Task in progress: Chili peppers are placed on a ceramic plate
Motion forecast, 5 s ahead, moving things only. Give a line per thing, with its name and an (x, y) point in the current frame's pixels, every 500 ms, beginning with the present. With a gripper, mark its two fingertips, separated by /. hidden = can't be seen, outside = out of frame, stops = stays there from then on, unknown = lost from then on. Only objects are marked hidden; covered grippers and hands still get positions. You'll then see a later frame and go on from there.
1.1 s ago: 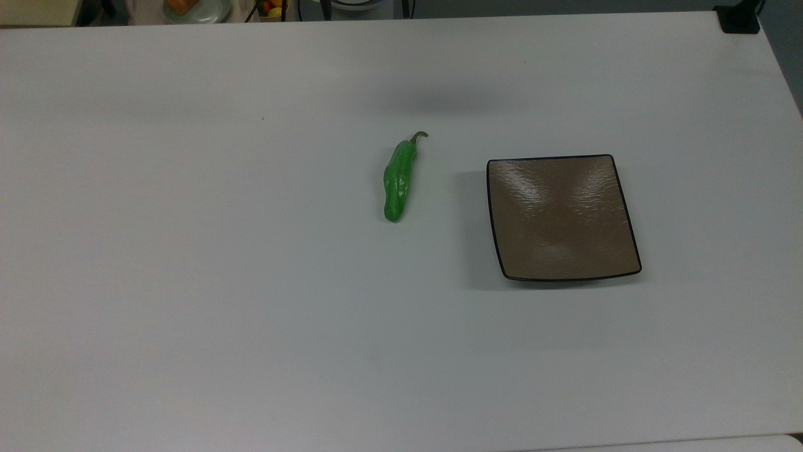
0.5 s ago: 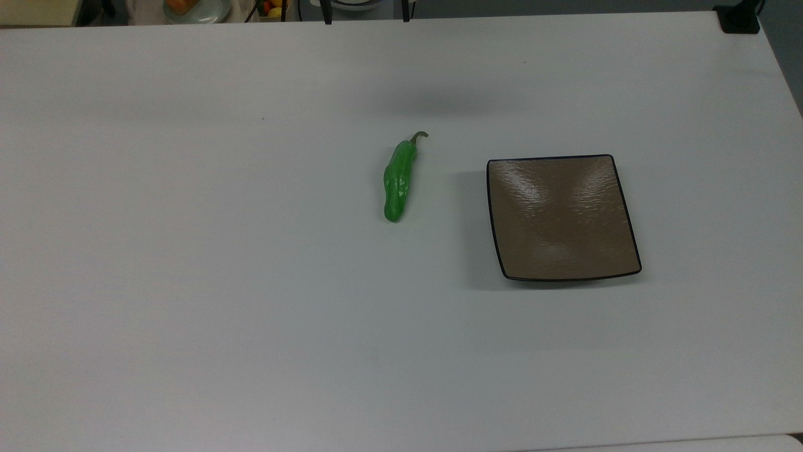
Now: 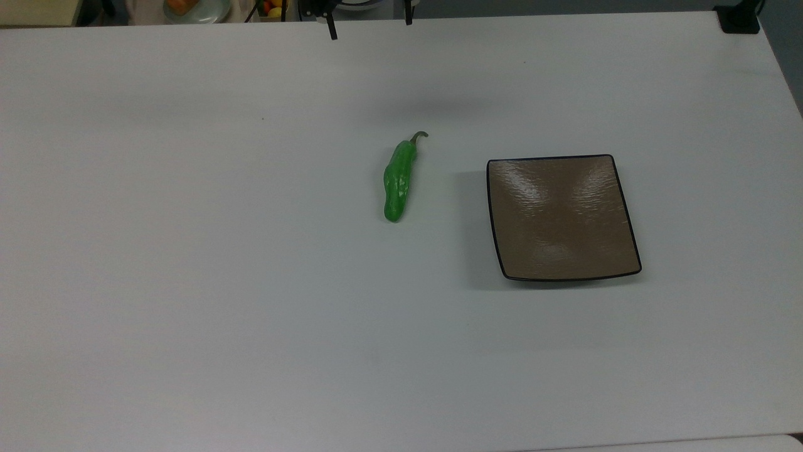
green chili pepper: (400, 178) (400, 178) (400, 178) (400, 178) (400, 178) (400, 178) (401, 177) (403, 171) (406, 147) (439, 145) (490, 170)
gripper: (337, 34)/(404, 21) (360, 55)/(421, 37) (373, 91)/(429, 74) (376, 127)/(429, 112) (381, 159)/(432, 146) (380, 173)/(427, 160) (388, 173)/(412, 167) (388, 170)/(413, 163) (388, 141)/(415, 134) (424, 137)/(453, 130) (477, 167)/(506, 159)

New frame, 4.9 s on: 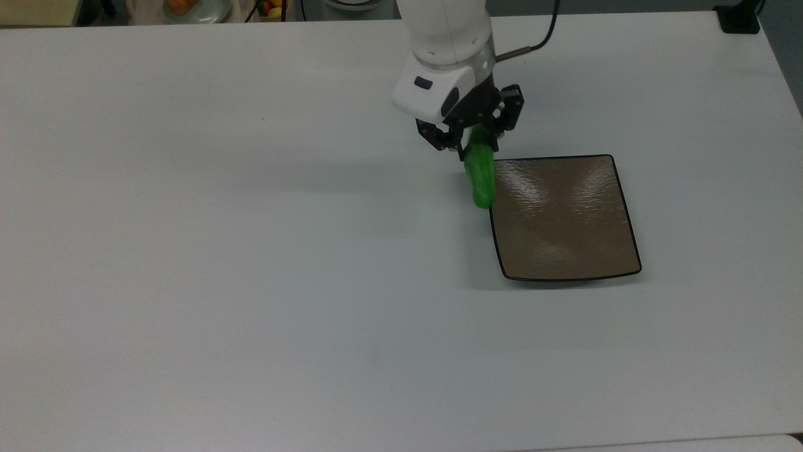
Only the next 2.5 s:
green chili pepper: (479, 159) (515, 197) (536, 216) (543, 226) stops
gripper: (464, 154)/(492, 146) (502, 194)/(530, 186) (526, 209)/(555, 201) (515, 208)/(573, 194) (488, 157)/(552, 144) (404, 63)/(472, 57)

